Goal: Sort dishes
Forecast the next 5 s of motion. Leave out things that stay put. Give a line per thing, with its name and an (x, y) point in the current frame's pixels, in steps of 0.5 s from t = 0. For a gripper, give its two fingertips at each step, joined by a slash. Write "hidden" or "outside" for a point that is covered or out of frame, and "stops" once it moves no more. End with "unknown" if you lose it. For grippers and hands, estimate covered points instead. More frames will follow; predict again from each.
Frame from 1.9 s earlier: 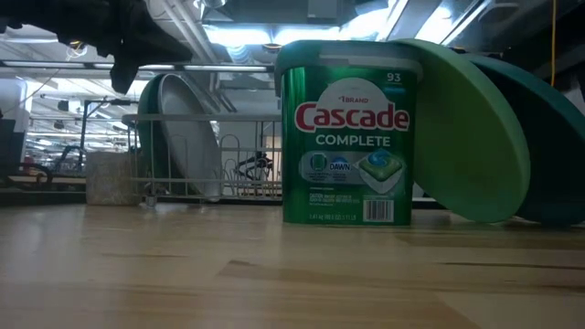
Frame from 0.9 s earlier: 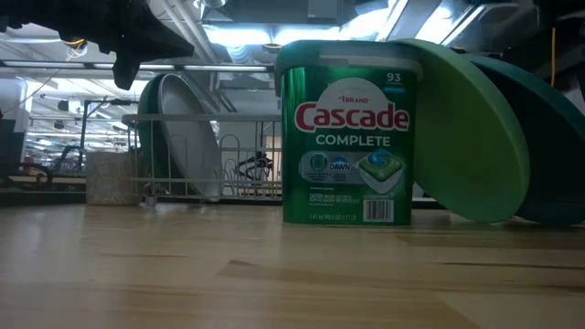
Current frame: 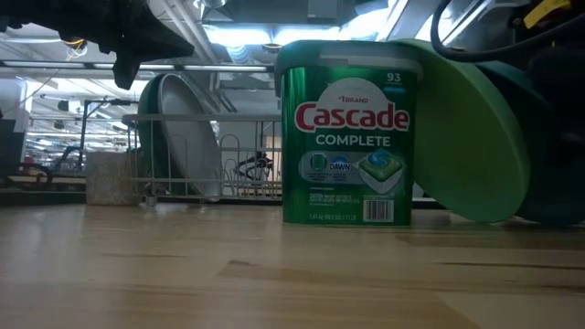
teal plate: (516, 140) (497, 139) (479, 138) (478, 141) (496, 147) (505, 151) stops
robot's left gripper: (194, 51)/(194, 51) (194, 51)/(194, 51) (194, 51)/(194, 51) (194, 51)/(194, 51) (194, 51)/(194, 51) (194, 51)/(194, 51) (192, 57)/(192, 57) (189, 67)/(189, 67) stops
robot's right gripper: (562, 154)/outside (558, 149)/outside (565, 143)/(575, 138) (568, 140)/(569, 140) (580, 144)/(583, 142) (583, 146)/outside outside outside outside outside (579, 157)/outside

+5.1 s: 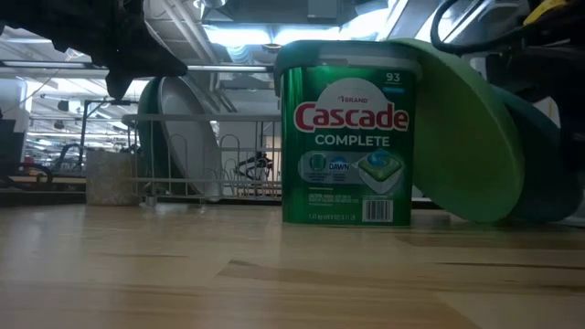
light green plate: (453, 131) (440, 131) stops
teal plate: (505, 151) (503, 159) (500, 163) (499, 164) (497, 164) (497, 164) (497, 164) (497, 164) (497, 164) (496, 165) (488, 170)
green Cascade detergent tub: (347, 132) (337, 130) stops
robot's right gripper: (577, 158)/outside (542, 181)/(579, 170) (530, 164)/(563, 151) (535, 161)/(558, 152) (536, 155)/(558, 146) (583, 126)/outside outside outside outside (565, 167)/(565, 154) (544, 182)/(546, 167)

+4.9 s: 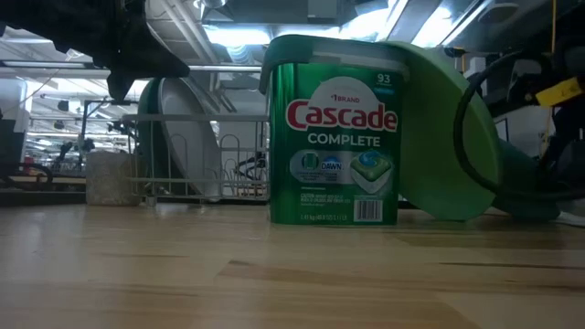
light green plate: (438, 131) (438, 131) (434, 131) (424, 132) stops
teal plate: (488, 170) (487, 170) (473, 171) (459, 171) (461, 170) (466, 171) stops
robot's left gripper: (189, 73)/(190, 72) (190, 73)/(190, 73) (190, 73)/(190, 72) (190, 73)/(190, 72) (190, 73)/(190, 73) (191, 69)/(191, 69) outside outside (329, 6)/(329, 6) outside (348, 18)/(349, 23)
robot's right gripper: (543, 182)/(545, 166) (544, 174)/(551, 158) (528, 183)/(537, 168) (514, 168)/(515, 166) (515, 162)/(516, 162) (545, 164)/(545, 164) stops

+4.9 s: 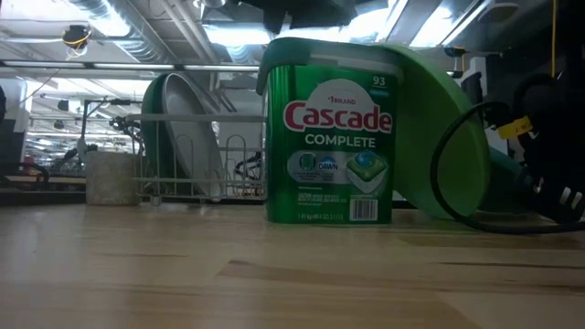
teal plate: (467, 171) (467, 171) (467, 171) (467, 171) (467, 171) (467, 171) (467, 171) (467, 171) (467, 171) (461, 188) (456, 204)
green Cascade detergent tub: (330, 131) (330, 131) (330, 131) (330, 131) (318, 133) (318, 133) (319, 134) stops
robot's left gripper: (349, 16)/(350, 19) (353, 17)/(351, 30) outside outside (424, 52)/(441, 22) (439, 81)/(460, 57) (430, 111)/(450, 89) (430, 113)/(450, 92) (431, 106)/(452, 85) (433, 95)/(449, 79) (452, 78)/(454, 77)
robot's right gripper: (542, 163)/(542, 163) (542, 163)/(542, 163) (541, 163)/(541, 163) (541, 163)/(541, 163) (543, 163)/(543, 163) (542, 168)/(542, 168) (542, 169)/(543, 168) (542, 169)/(543, 168) (542, 169)/(543, 168) (542, 169)/(543, 168) (554, 171)/(555, 171)

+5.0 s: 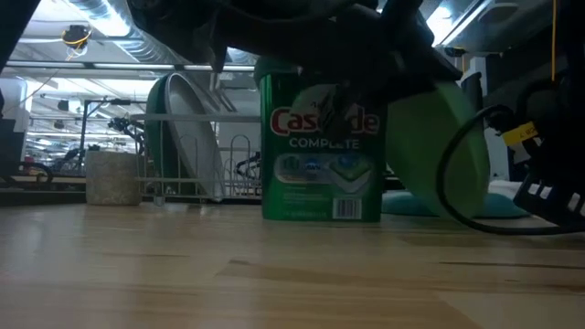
light green plate: (430, 137) (448, 96) (417, 18) hidden hidden hidden hidden hidden hidden hidden hidden
robot's left gripper: (452, 78)/(454, 77) (464, 11)/(465, 11) outside outside outside outside outside outside outside outside outside
robot's right gripper: (554, 171)/(555, 171) (568, 154)/(568, 153) outside outside outside outside outside outside outside outside outside

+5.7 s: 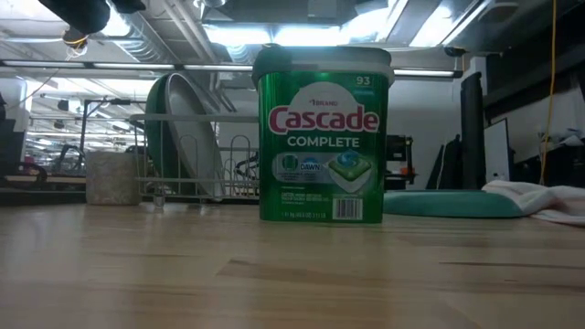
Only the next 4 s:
light green plate: hidden hidden hidden hidden hidden hidden (258, 57) (247, 82) (235, 107)
robot's left gripper: outside outside outside outside outside outside outside outside (161, 7)/outside
robot's right gripper: outside outside outside outside outside outside outside (247, 21)/(247, 22) (233, 33)/(233, 34)

